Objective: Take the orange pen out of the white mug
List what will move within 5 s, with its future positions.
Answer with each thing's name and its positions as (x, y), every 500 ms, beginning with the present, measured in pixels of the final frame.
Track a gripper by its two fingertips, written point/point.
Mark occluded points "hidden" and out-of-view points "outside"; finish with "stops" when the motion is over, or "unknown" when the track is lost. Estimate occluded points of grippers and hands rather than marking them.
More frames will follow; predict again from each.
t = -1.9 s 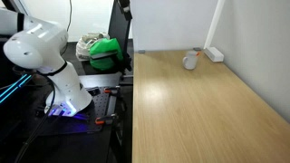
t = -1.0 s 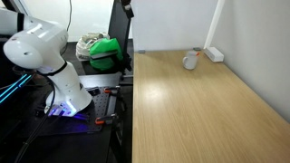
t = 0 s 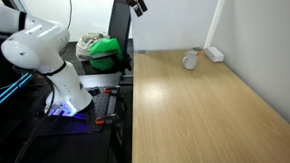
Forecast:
gripper: (142, 15)/(146, 11) (146, 20)/(153, 17) (150, 21)/(159, 19) (150, 21)/(160, 18) (150, 23)/(160, 18) (156, 23)/(165, 17) (163, 23)/(171, 17) (166, 24)/(174, 18) (168, 27)/(175, 21) (168, 31)/(175, 26) (172, 34)/(177, 30)

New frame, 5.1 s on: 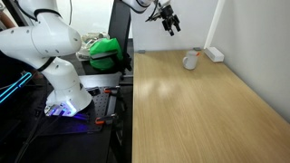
gripper: (173, 35)/(179, 30) (176, 35)/(181, 31) (175, 36)/(181, 32) (178, 36)/(182, 32) (182, 37)/(185, 33) (187, 40)/(189, 36) (188, 42)/(190, 38) (188, 45)/(190, 41) (192, 48)/(194, 43) stops

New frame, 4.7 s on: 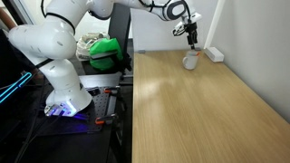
orange pen: (193, 60) (193, 60) (193, 60) (193, 60) (193, 60) (193, 58) (193, 57) (193, 52) (193, 47) stops
gripper: (193, 48)/(196, 43) (193, 50)/(196, 44) (196, 52)/(199, 46) (198, 53)/(199, 50) (197, 54)/(199, 51) (198, 54)/(198, 53) (198, 53)/(199, 52) (198, 45)/(198, 44) (198, 38)/(199, 37) (197, 36)/(198, 36) (197, 39)/(199, 38)

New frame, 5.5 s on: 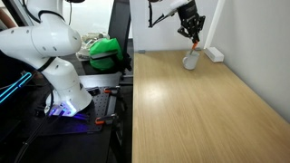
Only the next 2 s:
orange pen: (193, 48) (189, 48) (184, 49) (182, 62) (181, 77)
gripper: (196, 42)/(198, 41) (195, 43)/(197, 42) (187, 49)/(189, 47) (178, 55)/(182, 53) (170, 55)/(181, 49)

